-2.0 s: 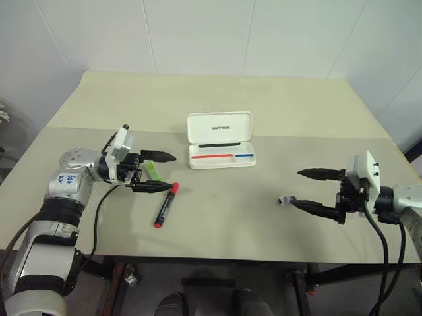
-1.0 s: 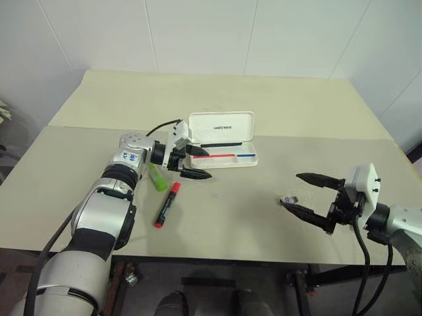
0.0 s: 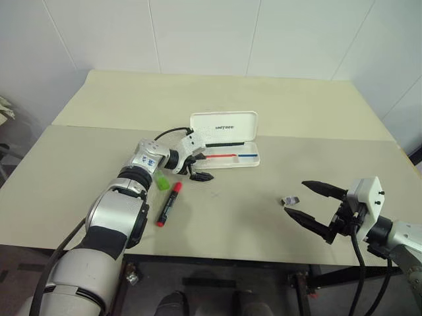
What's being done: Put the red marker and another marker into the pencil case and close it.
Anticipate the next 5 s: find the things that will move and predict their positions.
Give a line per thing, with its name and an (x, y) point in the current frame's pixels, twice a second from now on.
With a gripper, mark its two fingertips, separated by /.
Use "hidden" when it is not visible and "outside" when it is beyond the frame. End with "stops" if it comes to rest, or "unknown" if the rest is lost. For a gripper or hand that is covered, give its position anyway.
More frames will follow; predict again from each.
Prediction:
white pencil case: (224, 141) (224, 141) (216, 140) (231, 140) (238, 173) (235, 181) (239, 186) stops
left gripper: (206, 158)/(214, 178) (208, 163)/(210, 170) (206, 165)/(208, 169) (208, 166)/(210, 172) (213, 197)/(214, 203) (214, 206)/(213, 215) (222, 204)/(219, 226) (222, 185)/(225, 217) (187, 170)/(210, 185) (158, 192)/(187, 202) (158, 199)/(189, 206)
right gripper: (301, 182)/(284, 208) (307, 180)/(289, 206) (304, 172)/(288, 199) (299, 169)/(286, 197) (312, 178)/(300, 206) (313, 179)/(302, 206) (313, 177)/(302, 205) (309, 173)/(301, 201) (293, 174)/(291, 201) (287, 172)/(286, 199) (288, 176)/(287, 203)

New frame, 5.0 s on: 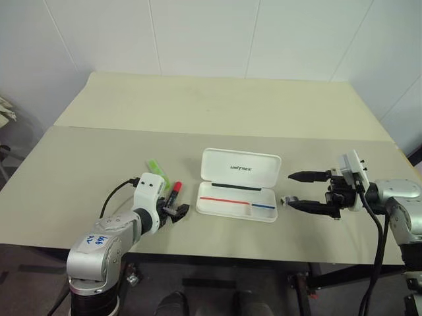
black marker with red cap: (168, 205) (169, 205) (173, 194) (196, 169) (230, 182) (240, 187) (243, 193) (245, 200) stops
left gripper: (158, 199)/(189, 206) (165, 199)/(180, 204) (173, 189)/(181, 193) (198, 163)/(201, 171) (233, 178)/(234, 186) (243, 182)/(243, 191) (247, 185)/(247, 200) (250, 185)/(250, 211) (244, 158)/(253, 182) (194, 127)/(220, 142) (134, 138)/(168, 137)
right gripper: (288, 176)/(287, 203) (291, 175)/(290, 202) (293, 174)/(291, 201) (298, 171)/(293, 198) (304, 179)/(296, 206) (309, 183)/(299, 209) (310, 185)/(298, 211) (310, 186)/(298, 211) (305, 180)/(295, 207) (298, 173)/(293, 202) (299, 171)/(295, 199)

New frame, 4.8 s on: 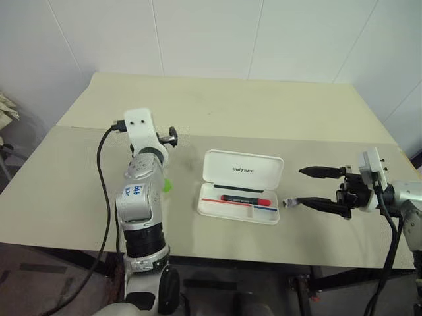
green highlighter: (159, 175) (159, 175) hidden hidden hidden hidden (196, 97) (242, 169) (238, 194) (234, 204) (233, 207)
left gripper: (137, 125)/(173, 128) (129, 158)/(162, 149) (136, 169)/(160, 160) (145, 175)/(161, 169) (158, 164)/(168, 161) (176, 131)/(185, 130) (194, 97)/(203, 100) (249, 160)/(253, 175) (245, 186)/(246, 201) (239, 196)/(239, 210) (238, 199)/(239, 214)
right gripper: (299, 171)/(295, 199) (299, 172)/(295, 199) (299, 173)/(296, 200) (299, 173)/(296, 201) (299, 173)/(296, 201) (300, 172)/(296, 200) (300, 171)/(296, 198) (305, 173)/(299, 200) (313, 180)/(303, 207) (314, 183)/(304, 210) (315, 184)/(305, 211)

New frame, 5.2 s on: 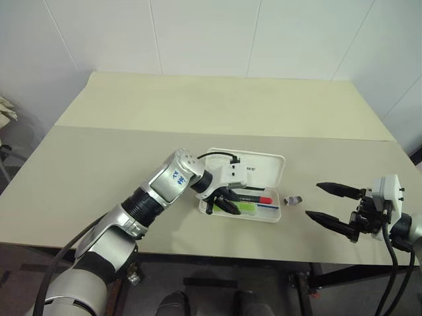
white pencil case: (241, 186) (241, 186) (241, 185) (240, 184) (238, 184) (235, 184) (235, 184) stops
black marker with red cap: (247, 199) (247, 199) (249, 195) (248, 194) (246, 193) (243, 192) (243, 192) stops
green highlighter: (234, 207) (232, 207) (232, 206) (230, 205) (229, 205) (227, 205) stops
small eraser in grey wrapper: (293, 201) (293, 201) (292, 200) (291, 199) (289, 198) (286, 197) (286, 194) (288, 190) (269, 193) (253, 201) (257, 200)
left gripper: (239, 199)/(240, 214) (239, 195)/(240, 219) (241, 190)/(243, 220) (250, 181)/(253, 209) (234, 173)/(237, 201) (204, 180)/(200, 213) (188, 178)/(183, 213) (184, 175)/(178, 208) (183, 173)/(178, 207) (185, 175)/(179, 209) (185, 178)/(178, 214)
right gripper: (316, 184)/(305, 211) (316, 185)/(306, 211) (316, 185)/(305, 211) (313, 184)/(298, 207) (300, 184)/(285, 202) (289, 183)/(283, 204) (285, 188)/(281, 199) (287, 187)/(284, 194) (269, 191)/(266, 198) (253, 198)/(250, 205) (258, 197)/(255, 204)

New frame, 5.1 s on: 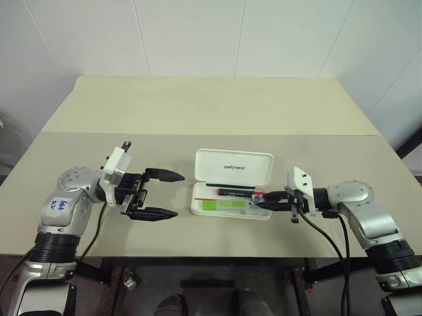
white pencil case: (231, 184) (231, 184) (233, 184) (235, 185) (236, 185) (237, 185) (237, 185) (237, 185) (238, 190) (238, 198) (237, 201)
small eraser in grey wrapper: (258, 200) (253, 205) (258, 207) (259, 209) (261, 212) (262, 213) (262, 213) (262, 213) (262, 213) (262, 213) hidden
left gripper: (185, 179)/(178, 215) (186, 177)/(179, 213) (186, 177)/(179, 213) (186, 170)/(181, 204) (186, 161)/(183, 194) (188, 149)/(187, 171) (193, 145)/(193, 150) (201, 145)/(201, 148) (205, 158)/(206, 162) (208, 176)/(208, 180) (213, 189)/(212, 192)
right gripper: (259, 197)/(256, 204) (254, 201)/(250, 209) (258, 203)/(255, 210) (259, 191)/(257, 207) (262, 176)/(260, 203) (273, 163)/(270, 194) (278, 164)/(274, 194) (283, 165)/(277, 195) (287, 169)/(282, 199) (301, 164)/(298, 194) (316, 158)/(315, 186)

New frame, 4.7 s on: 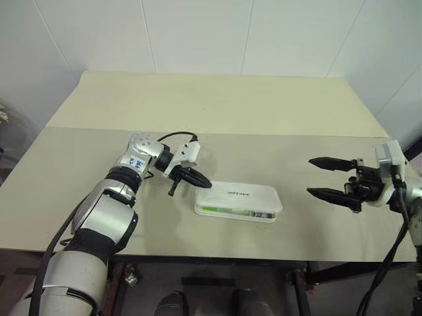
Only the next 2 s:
left gripper: (211, 184)/(210, 188) (214, 193)/(212, 196) (217, 192)/(216, 195) (208, 158)/(207, 161) (178, 162)/(176, 183)
right gripper: (309, 161)/(307, 190) (322, 156)/(320, 184) stops

